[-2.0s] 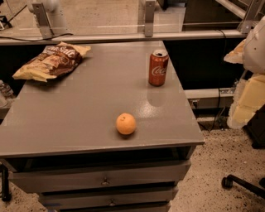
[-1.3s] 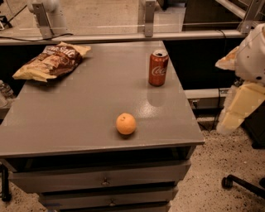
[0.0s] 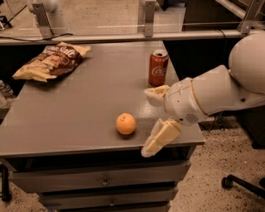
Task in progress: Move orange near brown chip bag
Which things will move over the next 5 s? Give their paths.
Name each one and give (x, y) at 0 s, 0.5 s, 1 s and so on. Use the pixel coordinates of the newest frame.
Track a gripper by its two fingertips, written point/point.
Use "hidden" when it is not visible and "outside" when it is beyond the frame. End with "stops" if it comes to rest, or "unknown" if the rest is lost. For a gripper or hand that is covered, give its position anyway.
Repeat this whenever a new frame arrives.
orange: (126, 124) (126, 124) (126, 124) (126, 123) (125, 121) (126, 119) (131, 108) (133, 103) (123, 98) (107, 87) (92, 72)
robot gripper: (145, 92)/(145, 154) (139, 96)/(138, 152) (133, 101)/(130, 150) (128, 106)/(124, 145) (124, 113)/(121, 134) (124, 113)/(121, 132) (129, 102)/(125, 121) (131, 98)/(128, 116) (121, 93)/(117, 110) (106, 82)/(102, 99) (91, 69)/(88, 84)

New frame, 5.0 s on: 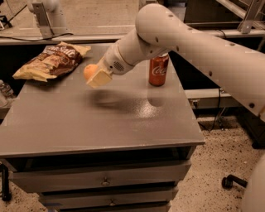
orange: (92, 72) (84, 66) (75, 64) (70, 65) (69, 65) (74, 67) (87, 72) (85, 75) (83, 78) (81, 74) (81, 74)
robot gripper: (91, 69)/(88, 84) (83, 63)/(80, 77) (75, 60)/(71, 74) (70, 61)/(67, 75) (69, 62)/(65, 75) (70, 61)/(66, 78) (70, 55)/(64, 85) (75, 56)/(69, 86) (79, 56)/(73, 87) (87, 59)/(80, 90) (86, 61)/(80, 93)

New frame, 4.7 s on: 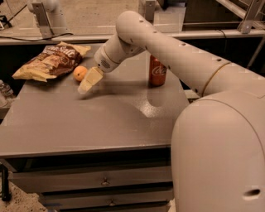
orange: (81, 74) (81, 74) (82, 74) (82, 74) (81, 74) (79, 72) (73, 70) (69, 69) (67, 71) (66, 73) (67, 74)
robot gripper: (87, 60)/(80, 91) (86, 62)/(80, 94) (83, 62)/(77, 93) (80, 61)/(74, 89) (79, 65)/(73, 85) (77, 67)/(71, 80) (72, 65)/(66, 77) (67, 64)/(61, 76) (66, 66)/(60, 78) (65, 68)/(59, 80) (64, 63)/(58, 84)

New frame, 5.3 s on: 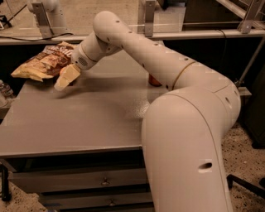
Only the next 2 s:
robot gripper: (64, 58)/(57, 88) (69, 56)/(62, 86) (81, 49)/(75, 79) (104, 35)/(98, 70) (128, 26)/(123, 63)

